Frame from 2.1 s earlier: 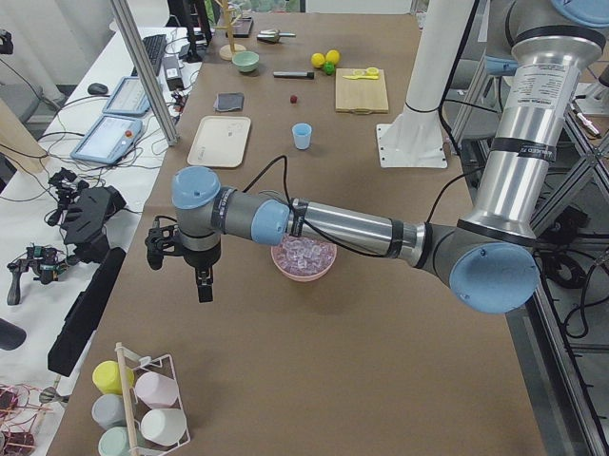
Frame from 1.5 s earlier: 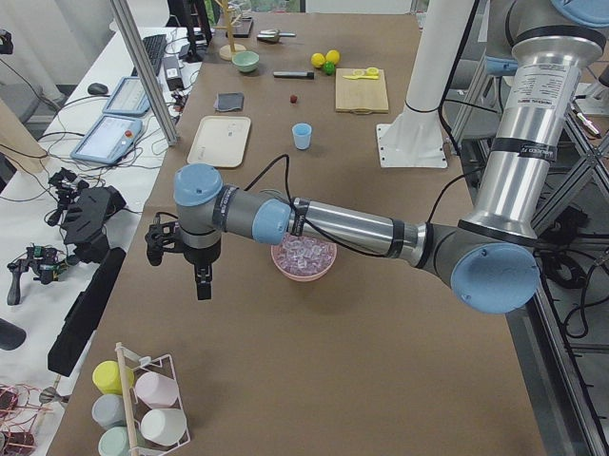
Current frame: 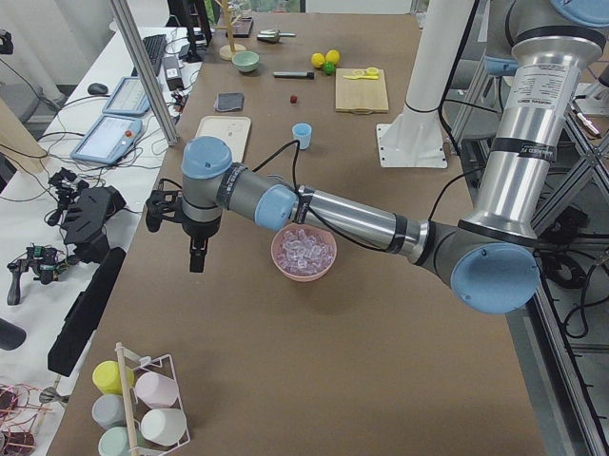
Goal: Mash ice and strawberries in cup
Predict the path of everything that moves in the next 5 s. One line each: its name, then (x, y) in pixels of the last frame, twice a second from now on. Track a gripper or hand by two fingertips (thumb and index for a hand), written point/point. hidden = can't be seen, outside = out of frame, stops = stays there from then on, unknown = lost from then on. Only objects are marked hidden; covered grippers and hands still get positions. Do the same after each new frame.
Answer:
robot's left gripper: (196, 270)/(200, 239) (196, 259)/(204, 228) (218, 240)/(230, 214) (244, 230)/(260, 209) (273, 242)/(291, 223) (290, 256)/(309, 237) (294, 259)/(312, 241) (294, 260)/(313, 242) (293, 264)/(312, 246) (297, 262)/(309, 252) (297, 259)/(308, 249)

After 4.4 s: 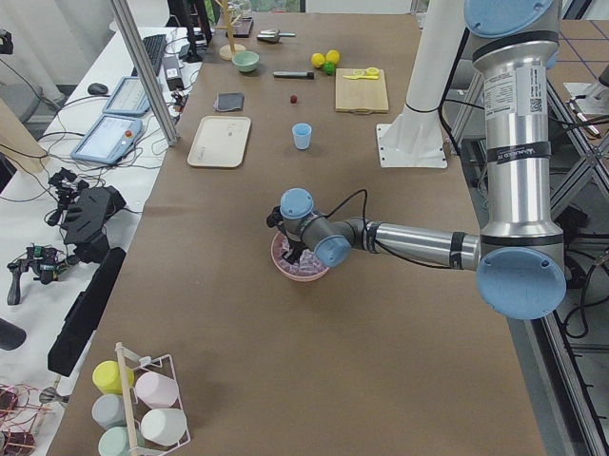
robot's left gripper: (296, 263)/(309, 251) (297, 260)/(308, 250) (292, 256)/(303, 245) (283, 245)/(294, 234) (269, 210)/(280, 199) (265, 172)/(275, 161) (275, 146)/(284, 135) (292, 133)/(300, 123) (306, 127)/(313, 118) (302, 126)/(309, 117) (293, 130)/(301, 121)

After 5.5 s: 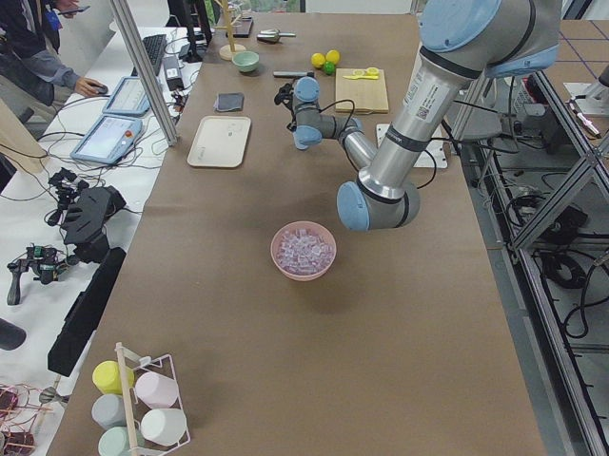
hand on the right: (78, 3)/(76, 13) (80, 8)/(77, 18) (82, 11)/(79, 21) (83, 13)/(81, 24) (85, 13)/(82, 24) (88, 14)/(84, 24) (97, 22)/(92, 32) (107, 32)/(101, 42) (119, 52)/(113, 62) (121, 53)/(115, 64) outside
robot's left gripper: (294, 131)/(301, 121) (293, 131)/(304, 118) (291, 130)/(304, 114) (275, 139)/(289, 121) (261, 159)/(279, 143) (252, 193)/(273, 177) (257, 223)/(279, 207) (268, 248)/(291, 234) (273, 259)/(296, 248) (276, 259)/(298, 250) (284, 259)/(304, 251)

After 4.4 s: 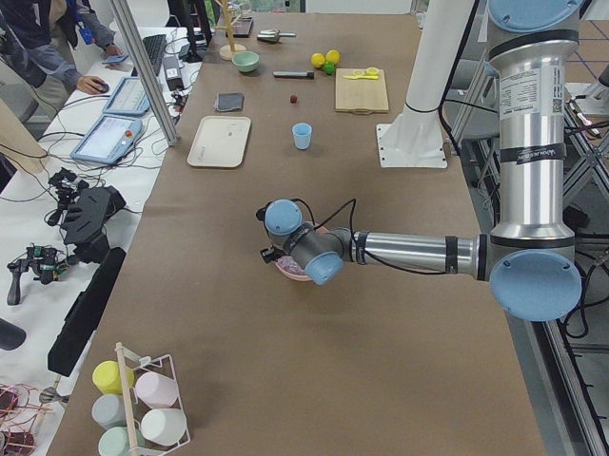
robot's left gripper: (276, 260)/(298, 250) (283, 259)/(303, 251) (289, 262)/(310, 253) (293, 265)/(312, 257) (296, 266)/(313, 260) (301, 264)/(308, 261) (296, 257)/(303, 254) (278, 238)/(286, 236) (261, 206)/(268, 202) (263, 170)/(270, 166) (285, 142)/(290, 138)

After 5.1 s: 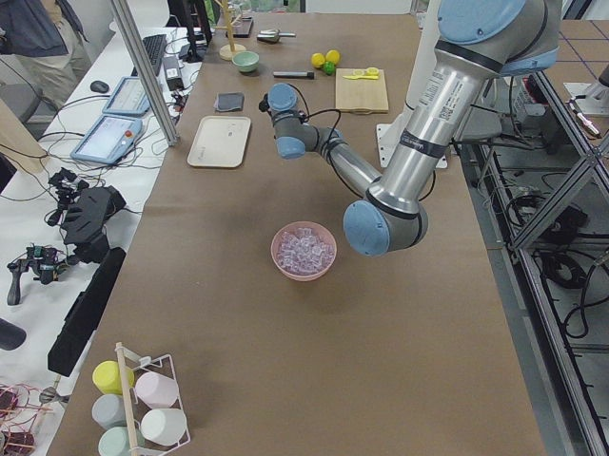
robot's left gripper: (290, 139)/(294, 135) (301, 131)/(306, 127) (302, 129)/(306, 125) (301, 128)/(305, 124) (296, 130)/(309, 118) (280, 139)/(297, 125) (245, 171)/(264, 156) (208, 220)/(230, 203) (189, 256)/(213, 239) (196, 288)/(218, 267) (191, 296)/(210, 269)
robot's right gripper: (287, 9)/(289, 1) (287, 9)/(289, 1) (287, 9)/(289, 1) (287, 10)/(289, 2) (287, 10)/(289, 2) (287, 9)/(289, 1) (286, 9)/(288, 1) (283, 8)/(284, 1) (283, 8)/(284, 1) (281, 17)/(281, 10) (277, 39)/(276, 31)

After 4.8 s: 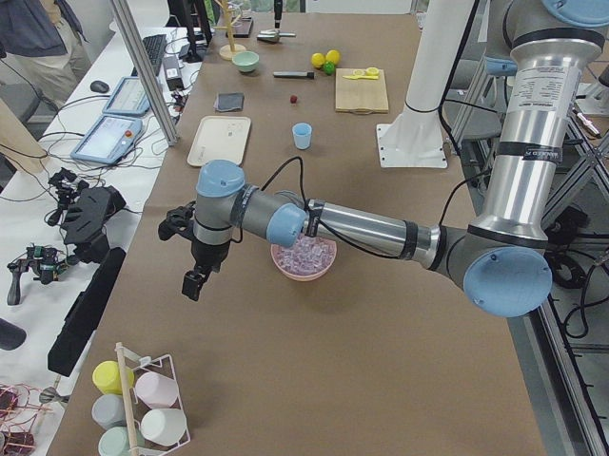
red strawberry: (293, 99) (293, 99) (293, 99) (293, 99) (293, 99) (293, 99) (293, 99) (293, 99) (291, 96) (288, 93) (279, 82)
hand on the left: outside outside outside outside outside outside outside outside outside (78, 2)/(84, 7) (93, 63)/(98, 71)
robot's left gripper: (193, 298)/(213, 273) (189, 294)/(207, 266) (187, 292)/(205, 264) (185, 291)/(204, 263) (185, 295)/(204, 266) (184, 293)/(202, 265) (179, 288)/(198, 260) stops
robot's right gripper: (278, 31)/(277, 23) (278, 53)/(276, 44) (289, 74)/(285, 64) (296, 89)/(292, 79) (294, 105)/(290, 95) (293, 107)/(290, 97) (293, 105)/(290, 99) (293, 104)/(290, 98) (292, 103)/(290, 100) (288, 98)/(286, 95) (277, 84)/(276, 81)

